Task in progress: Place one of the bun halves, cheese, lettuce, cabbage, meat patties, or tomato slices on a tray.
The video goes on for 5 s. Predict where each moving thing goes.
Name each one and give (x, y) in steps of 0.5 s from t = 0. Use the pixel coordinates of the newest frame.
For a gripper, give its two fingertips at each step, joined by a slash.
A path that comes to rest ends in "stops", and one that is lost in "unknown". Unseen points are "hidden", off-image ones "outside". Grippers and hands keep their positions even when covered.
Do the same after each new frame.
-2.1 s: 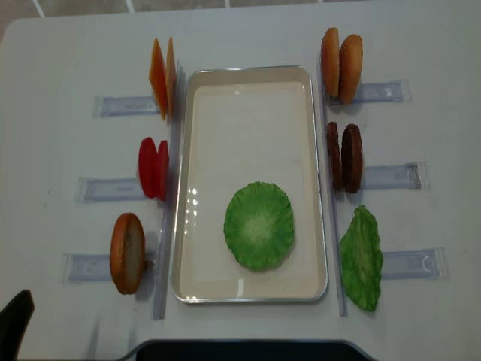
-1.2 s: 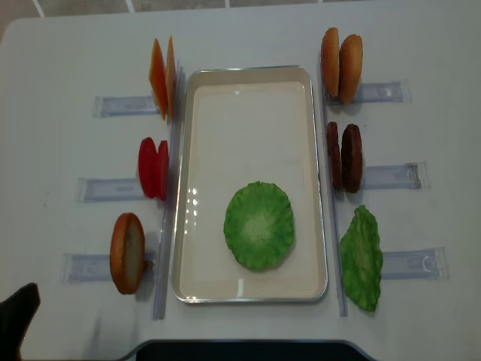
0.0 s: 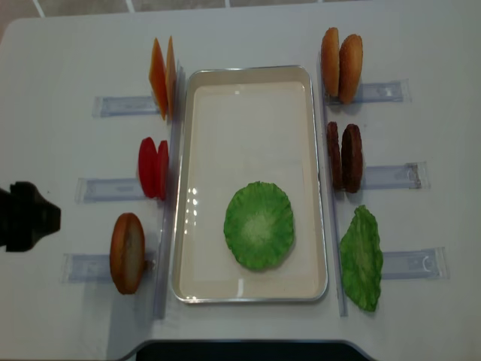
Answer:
black robot gripper: (59, 223)/(23, 223) (68, 156)/(31, 159) (86, 129)/(48, 133) (108, 135)/(71, 139) (130, 141)/(93, 144) (152, 146)/(116, 149) (176, 153)/(141, 155) (182, 158)/(148, 160) (183, 161)/(150, 162) (181, 170)/(153, 170) (171, 175)/(155, 175)

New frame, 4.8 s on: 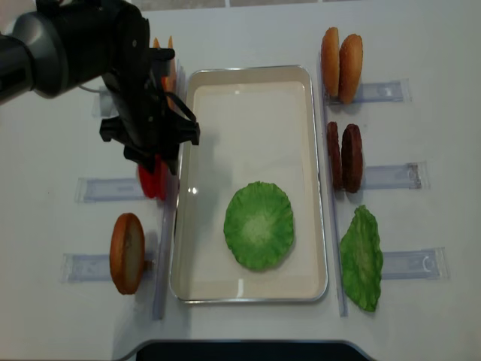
red tomato slice: (163, 170) (162, 170) (160, 168) (159, 160) (160, 153) (177, 149) (212, 150) (237, 173) (256, 190) (269, 204) (271, 212)
black robot gripper: (174, 174)/(154, 174) (167, 176)/(156, 176) (162, 173)/(156, 174) (160, 165)/(155, 167) (159, 158)/(154, 160) (175, 157)/(170, 159) (210, 159)/(205, 161) (231, 182)/(227, 185) (252, 197)/(247, 201) (265, 210)/(261, 213) (267, 217)/(263, 220)

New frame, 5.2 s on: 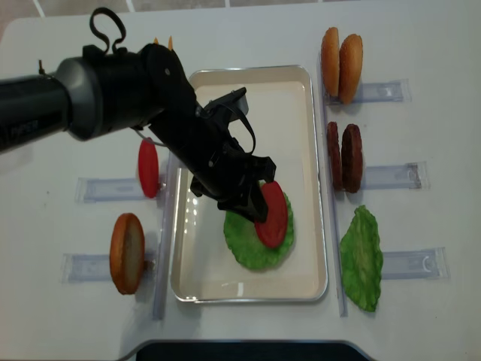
red tomato slice: (271, 214) (271, 214) (270, 214) (265, 218) (262, 221) (259, 224) stops
black robot gripper: (268, 219)/(263, 222) (268, 219)/(263, 222) (268, 220)/(256, 223) (273, 223)/(248, 228) (268, 226)/(239, 230) (260, 228)/(231, 230) (247, 220)/(217, 220) (229, 201)/(198, 198) (213, 180)/(181, 177) (197, 160)/(164, 156) (173, 138)/(139, 135)

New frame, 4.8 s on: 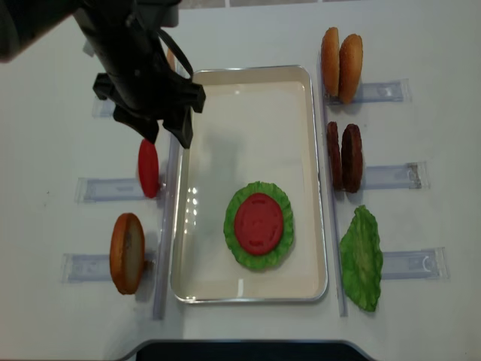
black robot gripper: (187, 147)/(153, 143) (153, 124)/(117, 123) (114, 99)/(77, 102) (99, 98)/(61, 100) (81, 120)/(41, 122) (61, 160)/(20, 162) (45, 216)/(6, 215) (36, 250)/(3, 243) (28, 284)/(1, 271) (34, 295)/(1, 278) (47, 299)/(7, 278)

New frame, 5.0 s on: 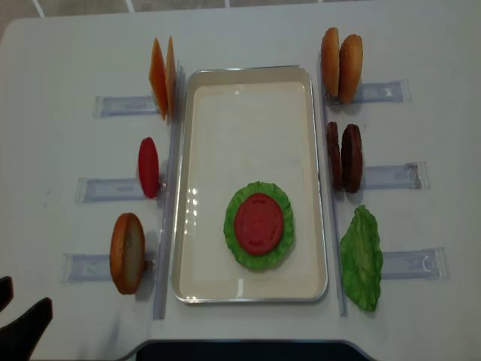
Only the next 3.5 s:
black robot gripper: (49, 299)/(9, 278) (52, 304)/(13, 282) (52, 304)/(13, 282) (46, 299)/(8, 280) (41, 294)/(4, 278) (35, 291)/(0, 278) (29, 292)/(0, 280) (26, 290)/(0, 280)

